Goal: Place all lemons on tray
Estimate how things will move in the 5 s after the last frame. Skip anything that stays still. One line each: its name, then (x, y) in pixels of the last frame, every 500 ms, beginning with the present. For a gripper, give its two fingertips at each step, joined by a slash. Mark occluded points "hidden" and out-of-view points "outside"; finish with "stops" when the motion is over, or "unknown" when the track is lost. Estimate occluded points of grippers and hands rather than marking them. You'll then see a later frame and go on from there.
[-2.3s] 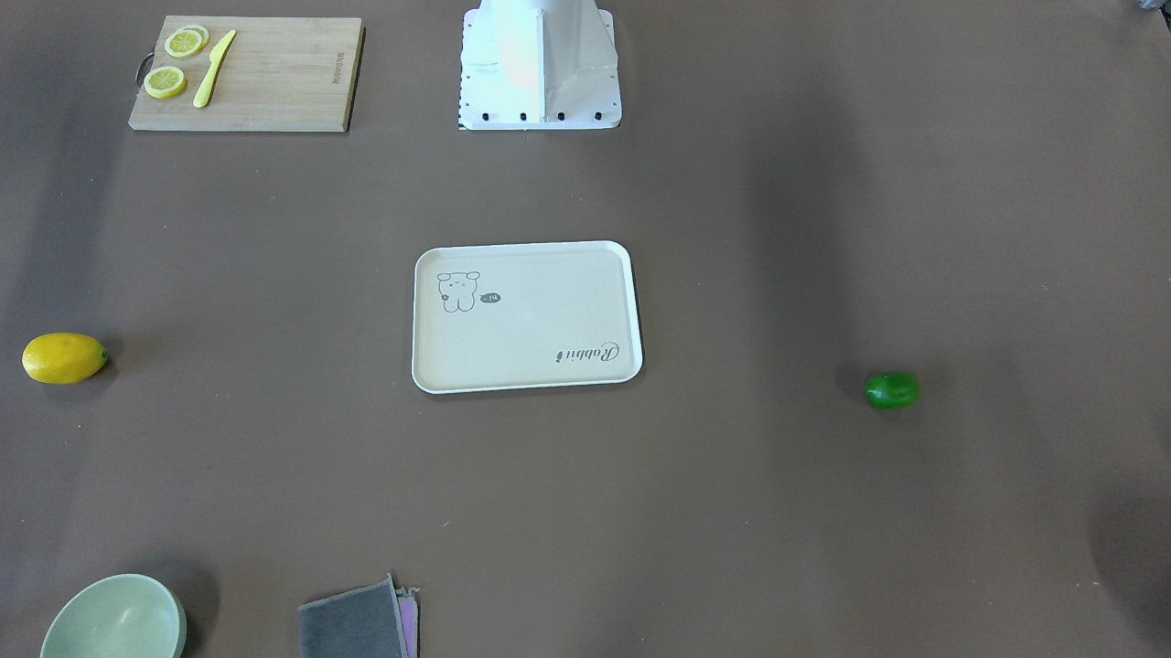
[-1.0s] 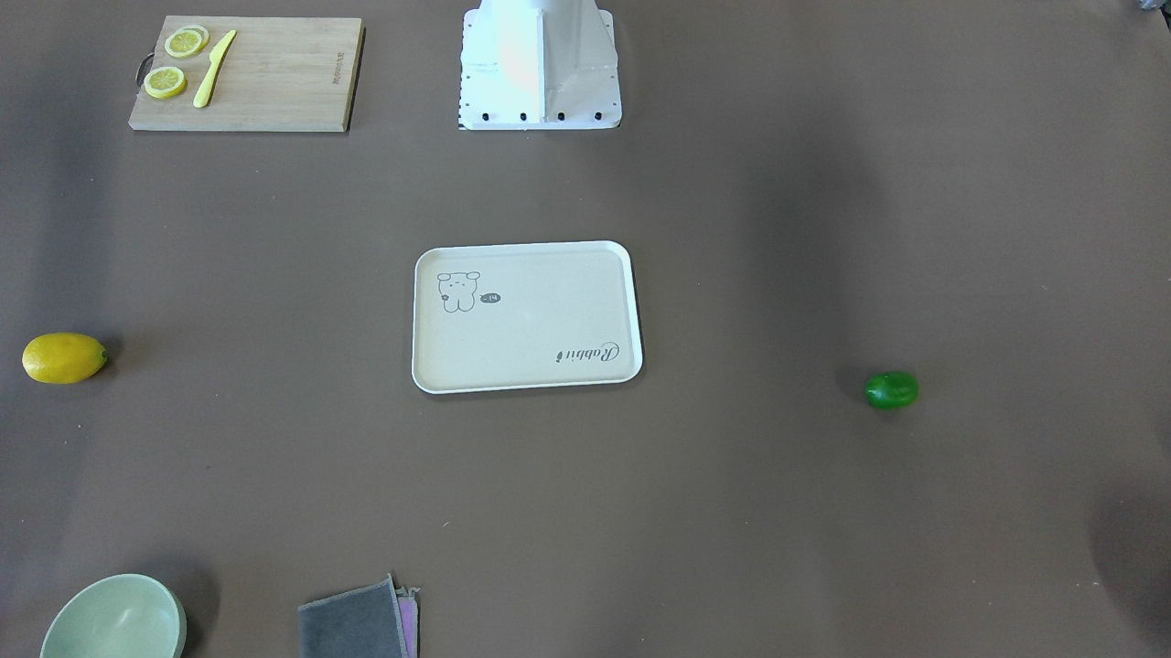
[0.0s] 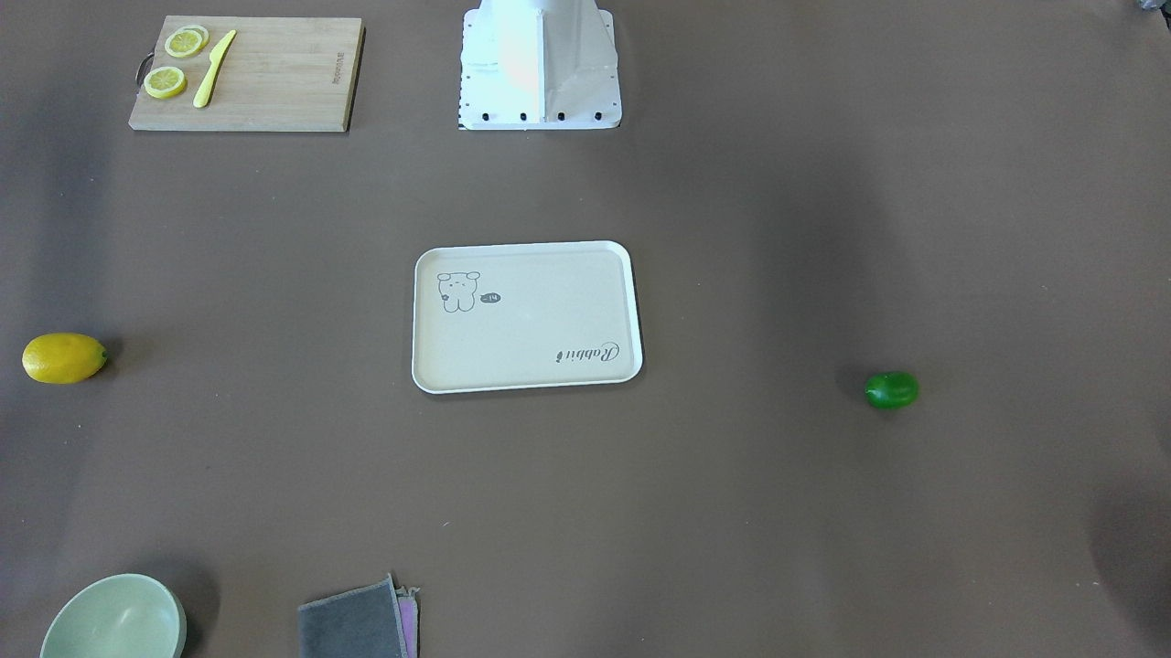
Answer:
green lime: (891, 389) (891, 389) (891, 389) (881, 389) (867, 389) (847, 388) (682, 337) (584, 315) (561, 315) (571, 318) (581, 321)
robot's left gripper: outside (1108, 362)/(1030, 321) (939, 386)/(884, 340) (914, 395)/(866, 351) (903, 403)/(859, 361) (856, 402)/(826, 376) (684, 344)/(652, 324) (595, 316)/(563, 298) (653, 324)/(596, 289) (778, 333)/(722, 290) (787, 335)/(731, 293)
robot's right gripper: outside outside (12, 245)/outside (19, 245)/outside (19, 245)/outside (19, 245)/outside (19, 244)/outside (19, 245)/outside (10, 250)/outside outside (10, 332)/outside

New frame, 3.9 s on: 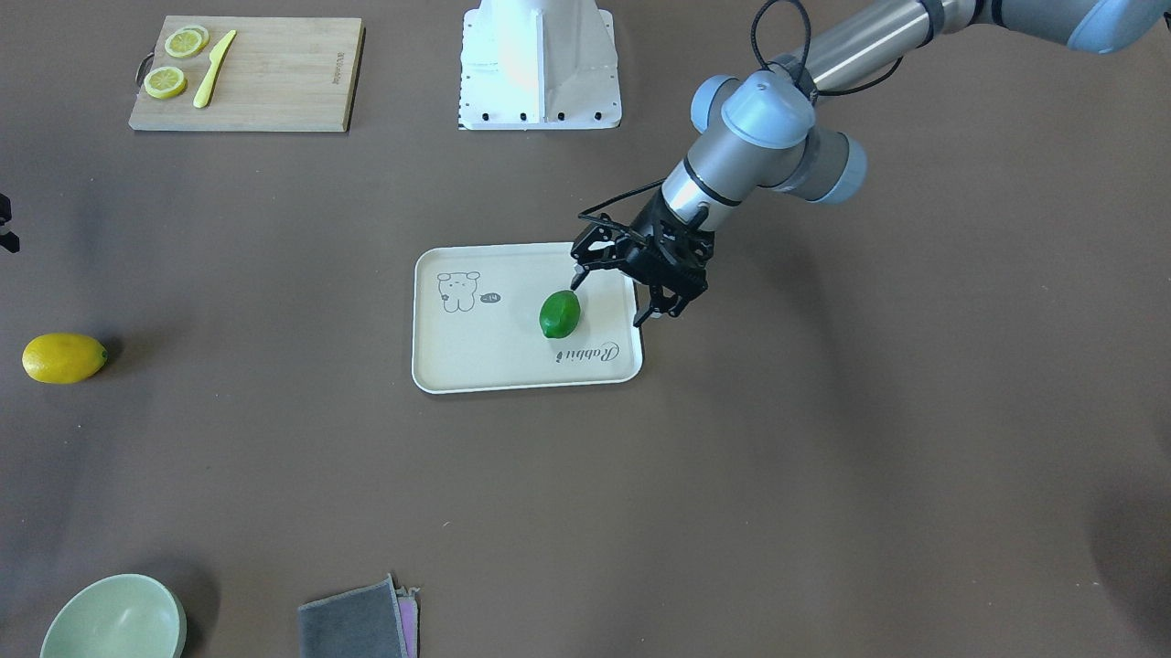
green lime: (560, 314) (570, 318) (580, 321) (589, 324) stops
yellow lemon: (64, 358) (64, 358) (64, 358) (64, 358) (64, 358) (64, 358) (61, 363) (90, 354) (139, 342) (293, 331) (447, 319)
robot's left gripper: (638, 322)/(582, 288) (770, 332)/(714, 290) (787, 335)/(731, 293) stops
robot's right gripper: (13, 248)/outside outside (10, 329)/outside (10, 343)/outside (67, 329)/(4, 380) (77, 331)/(26, 383) (66, 340)/(17, 390) (70, 345)/(30, 381) (146, 319)/(99, 349) (344, 299)/(299, 314) (486, 277)/(442, 283)

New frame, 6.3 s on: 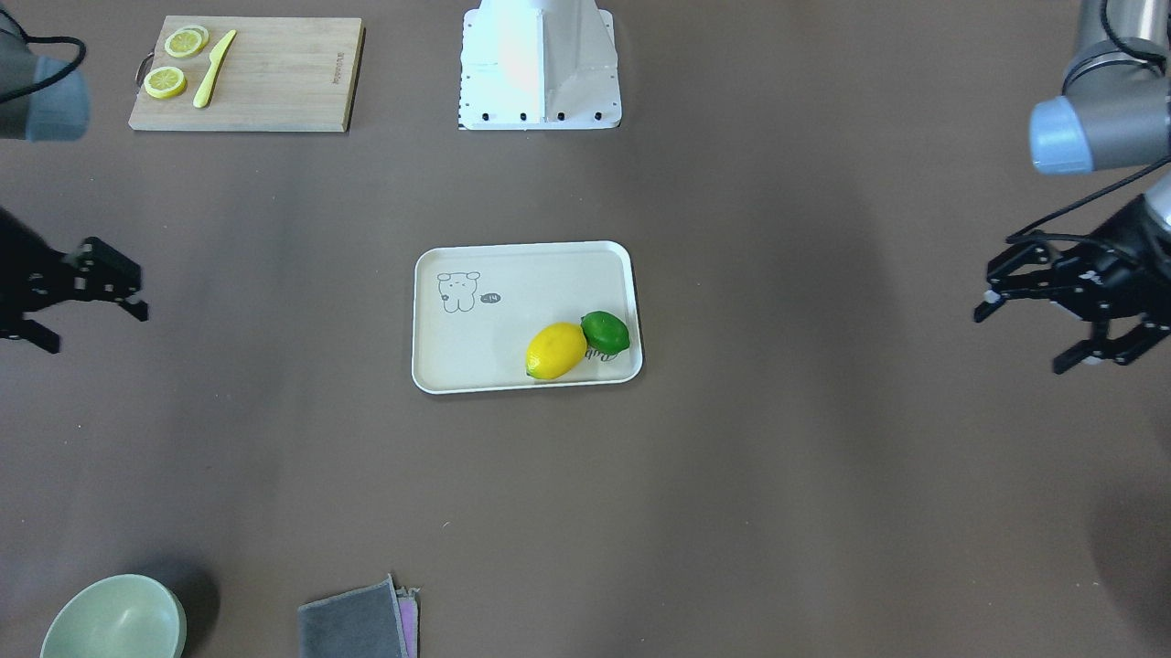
robot's left gripper: (1048, 364)/(977, 318) outside outside outside outside outside outside outside stops
robot's right gripper: (137, 315)/(55, 345) outside outside outside outside stops

